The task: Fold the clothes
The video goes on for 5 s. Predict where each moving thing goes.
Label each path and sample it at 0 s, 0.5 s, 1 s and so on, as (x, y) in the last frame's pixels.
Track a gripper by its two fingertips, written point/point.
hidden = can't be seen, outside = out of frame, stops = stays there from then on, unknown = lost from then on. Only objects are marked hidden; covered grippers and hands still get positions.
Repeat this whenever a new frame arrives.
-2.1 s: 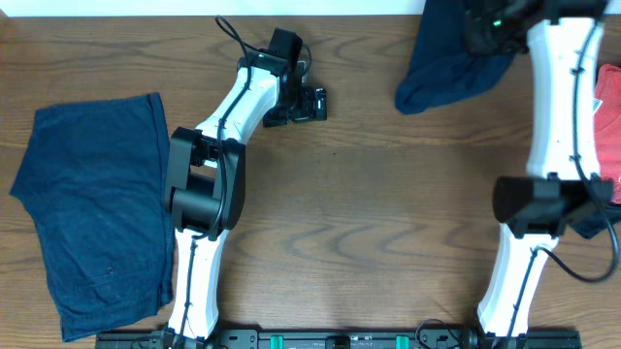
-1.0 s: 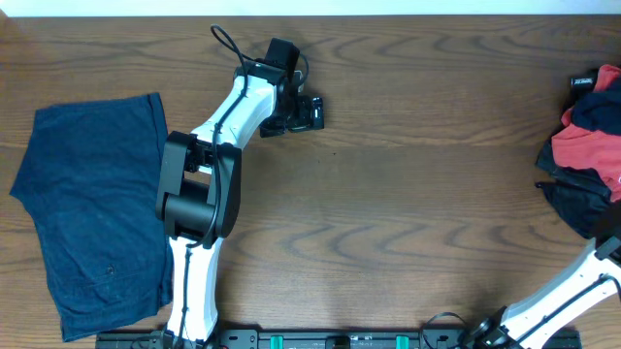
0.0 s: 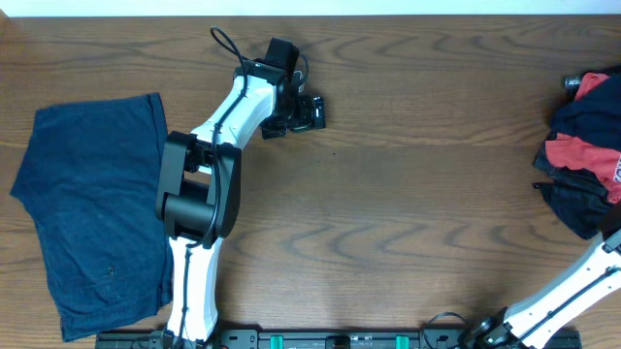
robot's left gripper: (286, 133)/(324, 126) (287, 133)/(325, 126) (297, 133)/(335, 127) (306, 133)/(334, 129) (286, 130)/(286, 130) (218, 101)/(233, 97) (178, 86)/(230, 72) (177, 87)/(229, 73) (169, 90)/(222, 75) stops
robot's right gripper: outside outside outside outside (602, 82)/(602, 82) (569, 79)/(574, 81) (568, 64)/(581, 67) (565, 69)/outside (506, 91)/(574, 81) (487, 162)/(556, 140) (492, 158)/(562, 139)

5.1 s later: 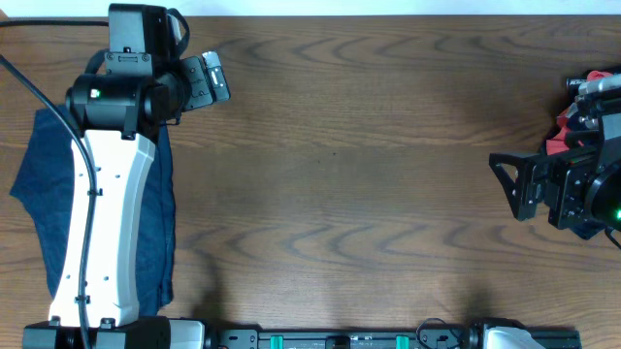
robot's left gripper: (165, 91)/(219, 76) (165, 91)/(219, 76) (165, 92)/(219, 78) (145, 66)/(203, 47) (136, 128)/(192, 113) (135, 181)/(186, 164) (143, 206)/(191, 191) (148, 214)/(195, 199) (159, 219)/(202, 203) (165, 226)/(207, 208) (167, 232)/(208, 214)

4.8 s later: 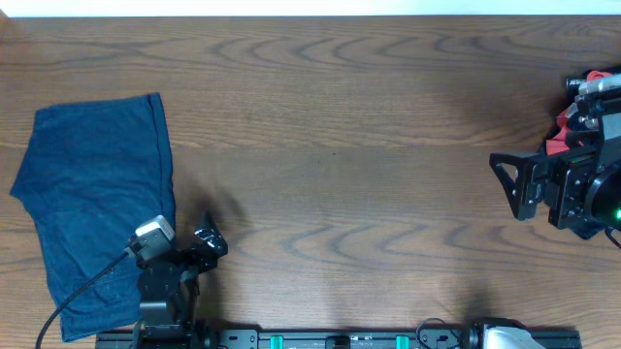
robot's left gripper: (167, 231)/(208, 213) (168, 229)/(213, 215) (180, 223)/(229, 222) stops
robot's right gripper: (492, 158)/(563, 139) (492, 158)/(563, 139) (492, 158)/(563, 139) (492, 158)/(563, 139) (492, 158)/(563, 139) (494, 158)/(565, 139) (498, 142)/(571, 122) (506, 105)/(588, 78) (471, 165)/(547, 132) (430, 204)/(486, 173) (423, 212)/(474, 183)

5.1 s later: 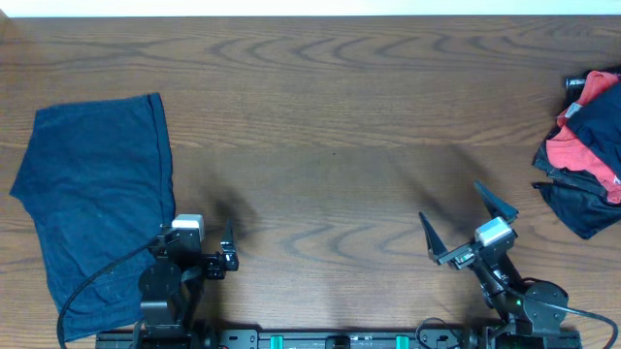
robot's right gripper: (422, 212)/(472, 184) (425, 209)/(475, 185) (445, 198)/(497, 189) (445, 199)/(499, 188) (429, 204)/(481, 189) (432, 202)/(485, 189) stops

